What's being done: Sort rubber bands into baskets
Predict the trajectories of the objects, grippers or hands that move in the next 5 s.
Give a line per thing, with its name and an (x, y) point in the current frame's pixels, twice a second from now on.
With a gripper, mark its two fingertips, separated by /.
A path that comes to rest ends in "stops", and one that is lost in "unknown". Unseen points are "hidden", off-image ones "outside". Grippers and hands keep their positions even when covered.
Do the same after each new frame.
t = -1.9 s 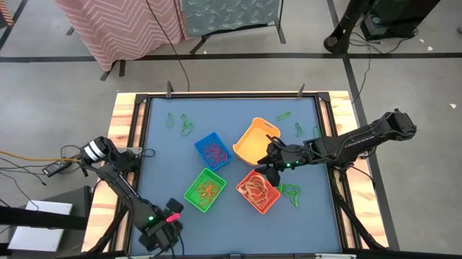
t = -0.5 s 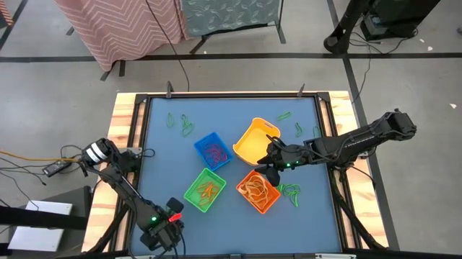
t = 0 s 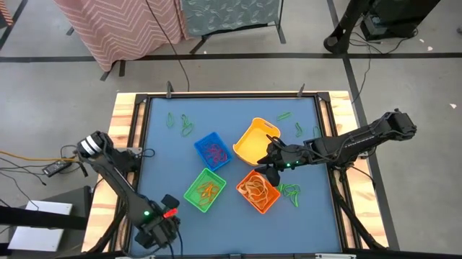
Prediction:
robot's left gripper: (163, 223)/(163, 223) (175, 216)/(175, 216) (170, 219)/(169, 220) (173, 200)/(171, 206) (178, 207)/(175, 214) (177, 207)/(175, 214) (171, 211)/(170, 211) (189, 181)/(189, 182) (206, 186)/(207, 187) (215, 171)/(217, 181) (200, 140)/(204, 149)
robot's right gripper: (255, 171)/(257, 163) (255, 171)/(257, 163) (255, 171)/(258, 163) (255, 171)/(258, 163) (255, 171)/(258, 164) (255, 171)/(258, 164) (255, 171)/(258, 164) (251, 170)/(253, 163) (250, 174)/(251, 167) (254, 178)/(252, 171) (281, 189)/(282, 182)

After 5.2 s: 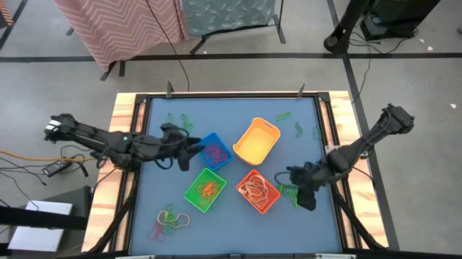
green rubber band: (293, 190) hidden hidden (297, 185) hidden hidden hidden hidden (253, 150) stops
robot's left gripper: (201, 140)/(205, 146) (206, 137)/(208, 142) (206, 137)/(208, 142) (206, 137)/(208, 142) (206, 137)/(208, 142) (205, 134)/(207, 139) (205, 132)/(207, 138) (205, 132)/(207, 137) stops
robot's right gripper: (297, 198)/(298, 190) (300, 190)/(303, 179) (298, 188)/(300, 177) (302, 182)/(302, 181) (293, 171)/(293, 171) (252, 148)/(252, 148) (254, 143)/(257, 140) (274, 131)/(284, 126) (300, 117)/(311, 116) (293, 126)/(303, 125) (298, 128)/(299, 128)

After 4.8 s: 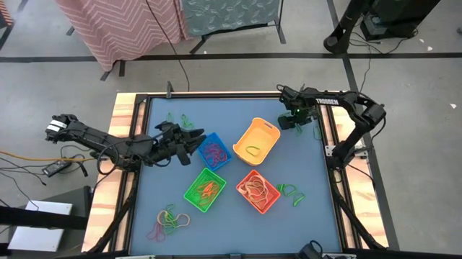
green rubber band: (299, 129) hidden hidden hidden (261, 140) stops
robot's left gripper: (204, 130)/(206, 135) (203, 128)/(205, 134) (203, 128)/(205, 133) (202, 127)/(204, 133) (202, 127)/(204, 132) (205, 121)/(206, 125) (200, 97)/(202, 99) (213, 87)/(215, 90) (214, 84)/(215, 86) stops
robot's right gripper: (293, 128)/(301, 126) (300, 122)/(300, 122) (275, 122)/(275, 122) (262, 137)/(265, 136) (267, 128)/(276, 126) (301, 123)/(312, 124) (305, 129)/(316, 127) (309, 139)/(319, 138) (306, 139)/(315, 137) (309, 137)/(310, 137) (289, 117)/(289, 117)

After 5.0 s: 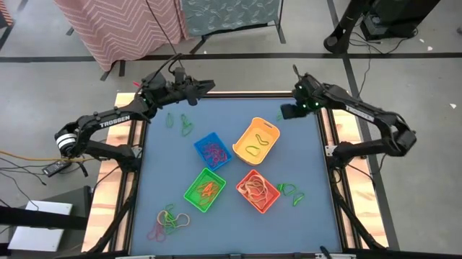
green rubber band: (284, 116) hidden hidden hidden (284, 116) (284, 116) (283, 116) hidden hidden (255, 147) (251, 153)
robot's left gripper: (213, 81)/(214, 84) (213, 81)/(214, 84) (213, 81)/(214, 84) (213, 80)/(214, 83) (213, 80)/(214, 82) (216, 99)/(216, 102) (216, 101)/(216, 104) (214, 92)/(216, 96) (213, 90)/(216, 92) (214, 93)/(216, 95) (214, 93)/(216, 96)
robot's right gripper: (289, 117)/(289, 117) (255, 132)/(255, 132) (252, 136)/(256, 133) (271, 117)/(281, 115) (280, 107)/(290, 109) (280, 114)/(289, 118) (289, 115)/(290, 115) (276, 105)/(276, 105) (260, 136)/(262, 135) (256, 143)/(264, 137) (268, 162)/(274, 154)

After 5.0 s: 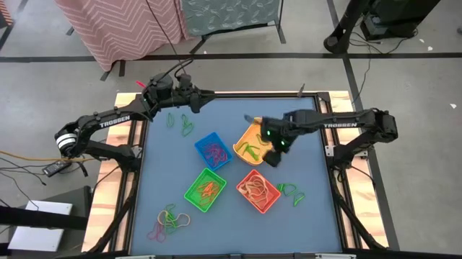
green rubber band: (289, 190) (289, 190) hidden hidden (294, 183) hidden hidden (256, 149) stops
robot's right gripper: (268, 162)/(274, 154) (293, 189)/(297, 178) (290, 186)/(293, 178) (291, 185)/(294, 179) (302, 179)/(302, 179) (307, 159)/(307, 159) (255, 145)/(255, 145) (254, 145)/(258, 141) (279, 169)/(284, 162) (287, 180)/(297, 179) (284, 186)/(293, 186)

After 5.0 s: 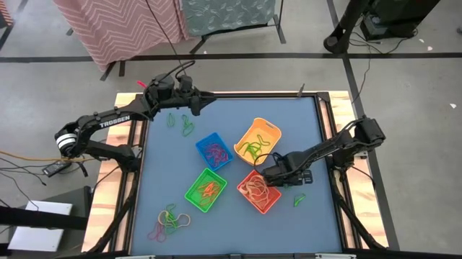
green rubber band: (288, 183) hidden hidden hidden (248, 153) stops
green rubber band: (299, 199) (299, 199) (299, 199) (299, 199) (299, 199) (299, 199) hidden hidden hidden hidden (253, 150)
robot's left gripper: (214, 94)/(216, 98) (214, 94)/(216, 98) (213, 94)/(216, 98) (214, 94)/(216, 97) (213, 93)/(216, 97) (213, 93)/(216, 97) (213, 93)/(216, 97) (213, 93)/(216, 97) (215, 85)/(215, 89) (217, 94)/(216, 96) (216, 91)/(216, 94)
robot's right gripper: (284, 186)/(293, 186) (286, 181)/(287, 181) (267, 144)/(267, 144) (257, 148)/(262, 144) (290, 179)/(300, 175) (300, 195)/(311, 193) (301, 195)/(311, 193) (307, 194)/(308, 194) (279, 154)/(279, 154) (259, 141)/(259, 140) (256, 137)/(262, 132)

